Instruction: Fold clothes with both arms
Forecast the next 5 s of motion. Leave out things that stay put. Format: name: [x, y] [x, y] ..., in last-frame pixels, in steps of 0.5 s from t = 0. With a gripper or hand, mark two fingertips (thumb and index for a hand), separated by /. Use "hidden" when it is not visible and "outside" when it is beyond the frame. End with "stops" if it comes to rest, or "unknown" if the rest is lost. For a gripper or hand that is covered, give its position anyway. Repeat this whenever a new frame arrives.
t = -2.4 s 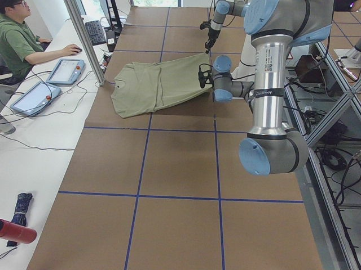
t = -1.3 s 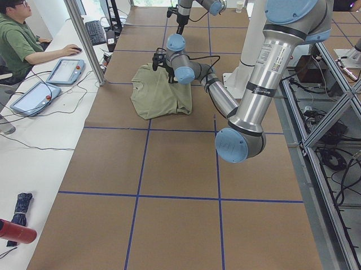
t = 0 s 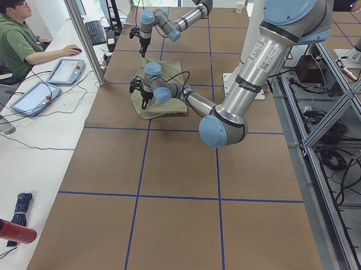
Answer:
robot's left gripper: [144, 108]/[144, 108] [143, 108]/[143, 108] [139, 110]/[139, 110] [138, 111]/[140, 107] [147, 109]/[152, 98] [173, 111]/[175, 98] [181, 113]/[181, 103] [182, 115]/[182, 105] [183, 115]/[184, 106] [184, 111]/[184, 110] [172, 117]/[172, 117]

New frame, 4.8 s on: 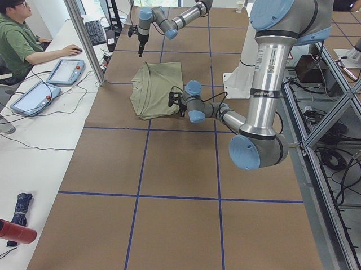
olive green shirt: [158, 90] [151, 96] [145, 102] [140, 107] [138, 108] [137, 109] [137, 109] [137, 109] [137, 109] [140, 107] [154, 96]
robot's left gripper: [179, 113]/[179, 112] [153, 127]/[153, 127] [119, 132]/[119, 132] [105, 131]/[106, 129] [107, 130]/[114, 120] [108, 131]/[117, 120] stops
robot's right gripper: [141, 57]/[143, 50] [141, 57]/[143, 50] [141, 57]/[143, 50] [142, 59]/[144, 52] [147, 71]/[151, 65] [154, 82]/[158, 78] [156, 85]/[159, 81] [157, 85]/[159, 82] [158, 84]/[159, 83] [158, 82]/[158, 82] [169, 71]/[169, 71]

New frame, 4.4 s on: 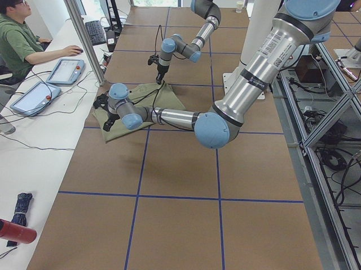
olive green shirt: [137, 109] [151, 99] [165, 89] [170, 86] [173, 86] stops
hand on the left: [49, 43]/[52, 40] [49, 43]/[52, 40] [49, 43]/[52, 40] [49, 43]/[52, 40] [49, 43]/[52, 40] [48, 44]/[52, 42] [47, 45]/[50, 44] [45, 47]/[48, 46] [50, 45]/[54, 44] [66, 36]/[70, 35] [82, 28]/[86, 26]
robot's right gripper: [159, 83]/[159, 83] [165, 75]/[165, 75] [190, 63]/[190, 63] [206, 67]/[206, 66] [203, 66]/[204, 64] [201, 69]/[200, 61] [205, 75]/[201, 67] [206, 77]/[203, 71] [207, 78]/[204, 73] [207, 78]/[205, 75] [206, 77]/[205, 76]

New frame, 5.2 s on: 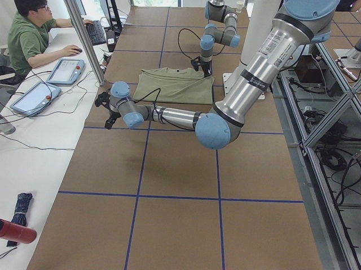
robot's right gripper: [205, 76]/[205, 76] [206, 70]/[206, 70] [208, 70]/[207, 67] [204, 73]/[200, 64] [202, 77]/[198, 69] [201, 75]/[200, 73] [201, 75]/[201, 74] [200, 73]/[200, 73] [203, 66]/[203, 66] [206, 69]/[205, 65] [196, 66]/[195, 59]

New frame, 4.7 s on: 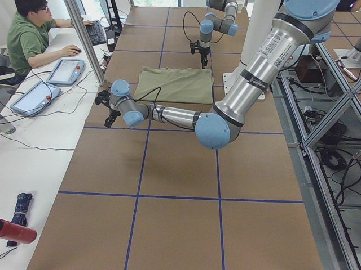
robot's left gripper: [110, 126]/[118, 115] [121, 120]/[127, 108] [161, 110]/[164, 96] [191, 100]/[190, 86] [201, 98]/[197, 85] [204, 103]/[200, 91] [207, 104]/[203, 92] [211, 103]/[207, 91] [210, 103]/[207, 92] [211, 104]/[207, 92] [209, 101]/[207, 93]
robot's right gripper: [204, 68]/[203, 64] [192, 64]/[192, 58] [189, 61]/[190, 58] stops

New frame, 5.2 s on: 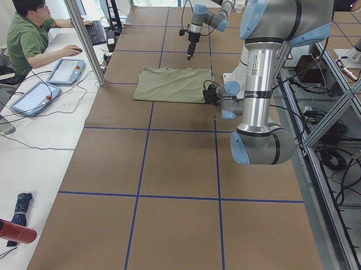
hand on the left: [89, 25]/[94, 23] [89, 25]/[94, 23] [89, 25]/[94, 23] [89, 25]/[94, 23] [89, 25]/[94, 23] [89, 25]/[94, 23] [89, 25]/[94, 23] [89, 25]/[94, 23] [87, 25]/[92, 24] [72, 33]/[77, 31] [58, 40]/[62, 39]
robot's left gripper: [209, 100]/[207, 94] [208, 98]/[208, 96] [208, 96]/[208, 95] [209, 95]/[208, 95] [209, 95]/[208, 94] [209, 95]/[208, 94] [209, 94]/[208, 94] [210, 88]/[210, 88] [215, 74]/[215, 73] [203, 69]/[203, 68] [176, 79]/[176, 78]
robot's right gripper: [188, 60]/[191, 57] [189, 63]/[194, 60] [200, 71]/[206, 68] [205, 75]/[210, 71] [204, 75]/[209, 72] [204, 75]/[209, 73] [206, 75]/[206, 74] [204, 71]/[204, 71] [204, 58]/[205, 58] [198, 57]/[198, 56] [179, 63]/[180, 63]

